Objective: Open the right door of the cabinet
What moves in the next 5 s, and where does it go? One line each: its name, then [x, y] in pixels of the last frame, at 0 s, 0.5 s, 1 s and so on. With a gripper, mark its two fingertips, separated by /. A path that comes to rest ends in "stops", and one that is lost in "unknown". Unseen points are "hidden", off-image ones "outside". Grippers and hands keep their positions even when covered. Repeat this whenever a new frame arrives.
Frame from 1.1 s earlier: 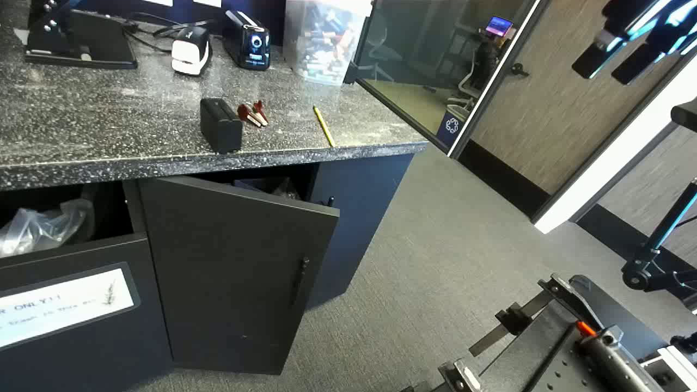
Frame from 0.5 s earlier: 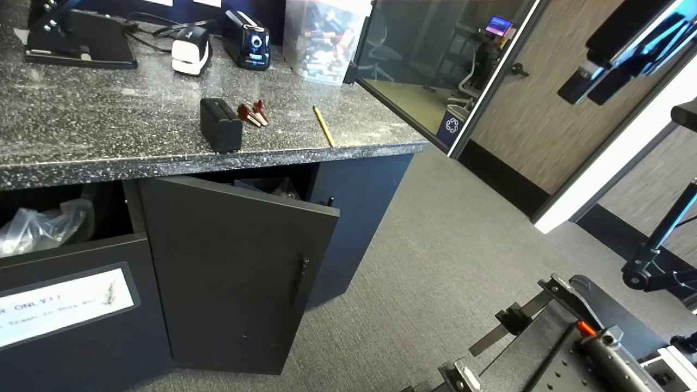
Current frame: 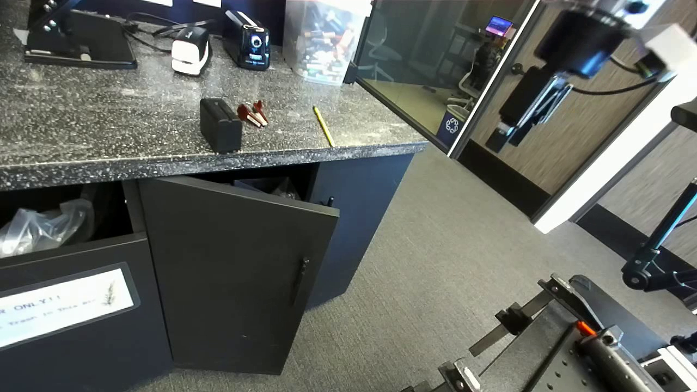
dark cabinet door: [346, 226] [346, 226] [346, 226] [346, 226] [346, 226] [346, 226] [346, 226] [346, 226] [346, 226] [349, 236] [353, 246]
robot gripper: [492, 148]/[512, 143] [458, 189]/[471, 187] [424, 231]/[431, 231] [395, 227]/[399, 229] [366, 211]/[370, 213] [343, 202]/[347, 205] [335, 200]/[338, 203] [330, 199]/[334, 203] [325, 198]/[329, 203] [339, 212]/[344, 216] [356, 228]/[362, 232]

